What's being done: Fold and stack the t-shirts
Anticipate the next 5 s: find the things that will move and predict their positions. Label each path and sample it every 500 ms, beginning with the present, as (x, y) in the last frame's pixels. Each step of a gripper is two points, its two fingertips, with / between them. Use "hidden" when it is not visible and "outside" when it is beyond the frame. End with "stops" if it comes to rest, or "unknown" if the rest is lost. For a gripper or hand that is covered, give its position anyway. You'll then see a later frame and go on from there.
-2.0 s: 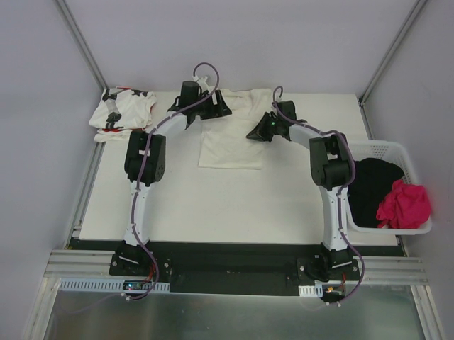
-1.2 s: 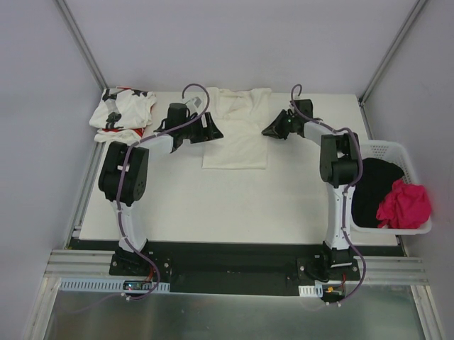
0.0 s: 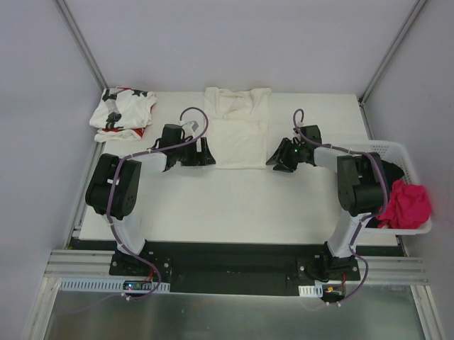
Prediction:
plain white t-shirt: (237, 129) (237, 129) (237, 129) (237, 129) (237, 129) (236, 129) (234, 135) (234, 153) (240, 166) (240, 161) (241, 152)
robot's left gripper: (201, 162)/(216, 161) (202, 164)/(216, 163) (202, 164)/(217, 163) (205, 165)/(220, 165) (208, 164)/(221, 164) (215, 167)/(216, 167) (216, 172)/(216, 172) (212, 192)/(213, 192) (209, 205)/(210, 205) (211, 188)/(212, 188) (211, 168)/(212, 168)
robot's right gripper: (267, 164)/(273, 168) (263, 164)/(270, 168) (260, 161)/(267, 165) (257, 159)/(264, 164) (256, 160)/(261, 163) (258, 163)/(259, 163) (258, 165)/(258, 165) (266, 188)/(266, 188) (272, 204)/(272, 204) (272, 187)/(272, 187) (271, 166)/(271, 166)

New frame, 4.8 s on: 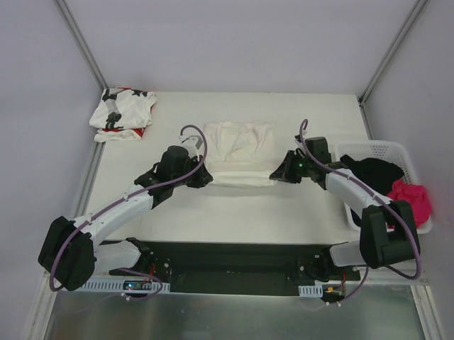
plain white t-shirt: (240, 155) (242, 146) (241, 145) (243, 142) stops
robot's left gripper: (211, 177)/(212, 177) (212, 149)/(213, 149) (209, 136)/(210, 136) (212, 127)/(213, 127) (216, 128)/(217, 127) (208, 123)/(225, 121) (210, 108)/(228, 108) (225, 136)/(240, 134) (230, 133)/(243, 130) (228, 136)/(241, 132) (225, 140)/(238, 136)
robot's right gripper: (271, 177)/(271, 177) (272, 144)/(272, 145) (269, 132)/(269, 132) (268, 125)/(268, 125) (266, 123)/(267, 123) (270, 113)/(272, 115) (271, 117)/(271, 117) (244, 127)/(244, 127) (253, 127)/(253, 127) (263, 114)/(263, 114) (279, 117)/(279, 117)

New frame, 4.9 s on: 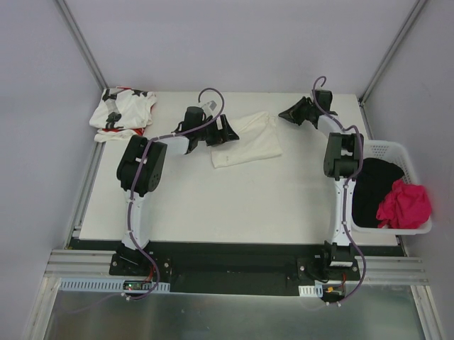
robot's left gripper: (225, 140)/(238, 137) (224, 136)/(238, 133) (218, 118)/(231, 115) (218, 119)/(231, 116) (213, 118)/(226, 115) (206, 118)/(219, 115) (207, 116)/(219, 112) (214, 125)/(224, 123) (209, 115)/(224, 118) (181, 117)/(202, 117) (140, 106)/(159, 99)
robot's right gripper: (279, 115)/(279, 115) (244, 119)/(244, 119) (241, 137)/(241, 137) (243, 136)/(243, 136) (217, 145)/(217, 145) (218, 148)/(218, 148) (228, 127)/(229, 128) (266, 127)/(268, 131) (250, 151)/(255, 156) (248, 155)/(253, 160) (251, 156)/(255, 160)

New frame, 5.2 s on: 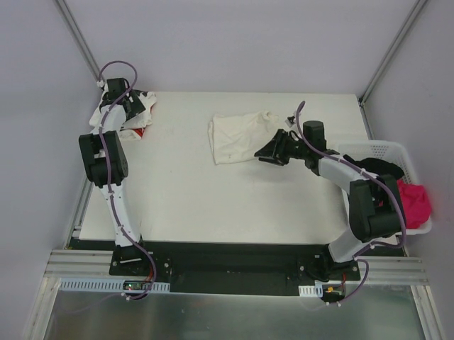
plain white t-shirt: (245, 138) (245, 138) (245, 138) (245, 138) (245, 138) (245, 138) (251, 140) (258, 143) stops
stack of folded printed t-shirts: (123, 114) (123, 114) (124, 114) (126, 117) (138, 124) (173, 132) (190, 135) (195, 136) stops
robot's left gripper: (124, 121)/(141, 110) (122, 116)/(139, 106) (122, 117)/(140, 108) (126, 127)/(143, 119) (137, 133)/(156, 128) (176, 137)/(195, 137) (192, 141)/(211, 142) (194, 140)/(214, 142) (200, 117)/(222, 119) (212, 166)/(229, 168) (218, 153)/(235, 154)
robot's right gripper: (255, 155)/(259, 158) (258, 154)/(262, 157) (262, 148)/(266, 152) (269, 141)/(272, 146) (274, 135)/(276, 140) (278, 135)/(280, 140) (281, 142)/(283, 148) (283, 153)/(287, 160) (283, 167)/(289, 174) (284, 158)/(291, 167) (285, 158)/(292, 167)

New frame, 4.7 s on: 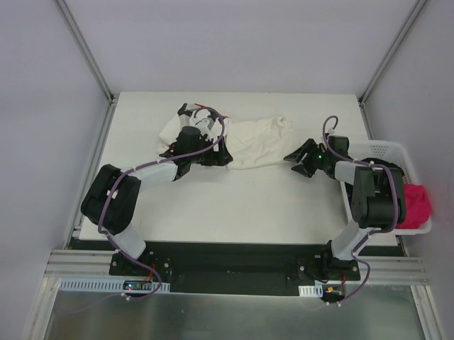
plain white t-shirt: (258, 143) (258, 143) (259, 143) (264, 151) (270, 167) (272, 175) stops
robot's left gripper: (215, 157)/(233, 158) (220, 155)/(236, 156) (218, 163)/(235, 164) (213, 165)/(231, 166) (204, 171)/(222, 172) (213, 168)/(231, 169) (236, 165)/(251, 166) (237, 164)/(252, 165) (228, 161)/(245, 161) (233, 162)/(250, 161) (245, 171)/(261, 171)
robot's right gripper: (285, 158)/(292, 167) (285, 156)/(292, 164) (290, 157)/(291, 158) (288, 169)/(289, 169) (295, 192)/(295, 192) (296, 196)/(302, 199) (296, 190)/(312, 198) (294, 183)/(309, 191) (293, 177)/(307, 185) stops

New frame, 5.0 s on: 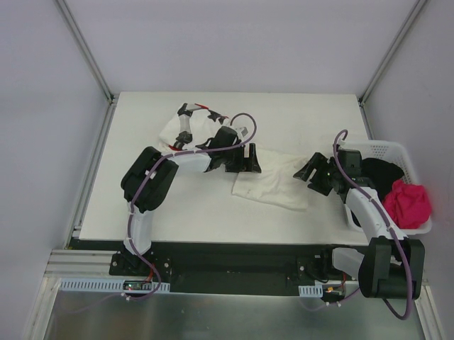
plain white t-shirt: (274, 178) (281, 180) (283, 181) (274, 180) (262, 176) (256, 174) stops
robot's left gripper: (245, 172)/(261, 171) (251, 176)/(262, 175) (258, 179)/(258, 179) (249, 178)/(249, 178) (230, 168)/(230, 168) (230, 169)/(231, 168) (231, 171)/(231, 171) (232, 172)/(232, 172) (233, 173)/(234, 172) (236, 171)/(237, 171) (236, 166)/(237, 166)
robot's right gripper: (295, 175)/(308, 185) (295, 175)/(308, 185) (295, 175)/(308, 185) (295, 176)/(308, 185) (294, 177)/(307, 186) (287, 179)/(300, 189) (282, 169)/(294, 178) (277, 166)/(287, 175) (272, 168)/(278, 174) (274, 174)/(274, 174) (273, 172)/(273, 172)

